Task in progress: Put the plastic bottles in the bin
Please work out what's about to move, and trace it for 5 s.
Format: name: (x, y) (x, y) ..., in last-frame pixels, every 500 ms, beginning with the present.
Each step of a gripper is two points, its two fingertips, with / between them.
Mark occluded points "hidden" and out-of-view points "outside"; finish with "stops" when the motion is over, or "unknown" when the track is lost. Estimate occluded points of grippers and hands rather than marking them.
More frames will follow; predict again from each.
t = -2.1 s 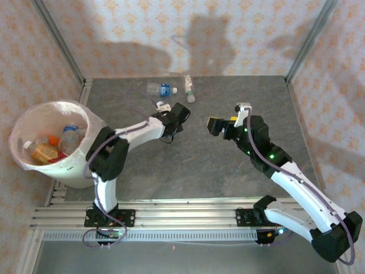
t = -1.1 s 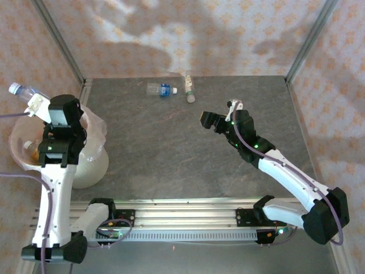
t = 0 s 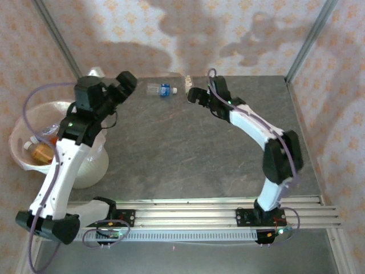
clear bottle with floral label: (189, 88) (189, 88) (189, 88) (190, 87) (187, 90) (165, 97) (131, 93) (67, 109) hidden hidden (44, 151)
robot's left gripper: (117, 93)/(131, 77) (130, 94)/(147, 83) (124, 96)/(143, 87) (127, 99)/(147, 91) (146, 106)/(161, 95) (161, 105)/(173, 95) (140, 91)/(151, 86) (37, 103)/(54, 93) (1, 139)/(16, 127) (7, 138)/(29, 121) (43, 114)/(66, 97)
robot's right gripper: (192, 94)/(210, 100) (185, 96)/(201, 95) (187, 100)/(198, 99) (192, 99)/(196, 99) (194, 109)/(199, 109) (178, 122)/(181, 121) (173, 119)/(186, 113) (188, 108)/(207, 107) (187, 107)/(207, 106) (187, 108)/(206, 108) (189, 111)/(209, 111)

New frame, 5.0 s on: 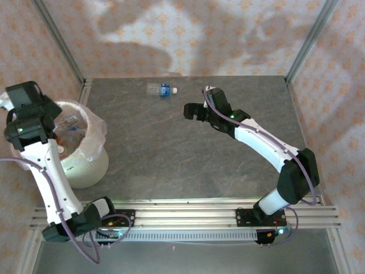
clear bottle with blue label: (161, 90) (161, 90) (162, 90) (164, 90) (166, 91) (168, 88) hidden hidden hidden (46, 77) (48, 102)
robot's left gripper: (21, 129)/(44, 108) (124, 77)/(146, 66) (156, 77)/(174, 71) (149, 73)/(166, 71) (154, 80)/(170, 78) (162, 90)/(178, 94) (160, 98)/(176, 100) (161, 101)/(171, 102) (146, 80)/(160, 80) (69, 87)/(89, 83) (35, 121)/(53, 113)
robot's right gripper: (188, 109)/(207, 110) (201, 109)/(221, 111) (219, 115)/(240, 119) (224, 118)/(246, 122) (225, 121)/(246, 125) (226, 122)/(247, 126) (227, 121)/(248, 126) (226, 123)/(248, 128) (226, 120)/(247, 125) (221, 118)/(241, 122) (216, 115)/(237, 119)

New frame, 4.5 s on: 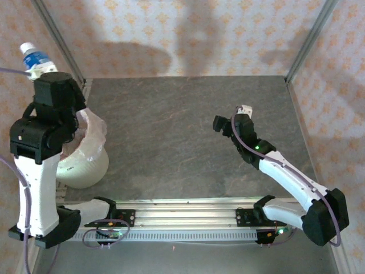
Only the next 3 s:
clear bottle with blue label: (46, 77) (48, 104) (50, 131) (53, 134) stops
robot's left gripper: (51, 94)/(70, 87) (35, 126)/(52, 117) (34, 142)/(57, 125) (51, 131)/(73, 112) (124, 95)/(146, 92) (116, 126)/(138, 127) (113, 128)/(133, 128)
robot's right gripper: (220, 118)/(240, 122) (213, 113)/(234, 116) (209, 105)/(230, 107) (208, 107)/(228, 110) (236, 105)/(257, 112) (264, 126)/(283, 136) (249, 129)/(267, 135)

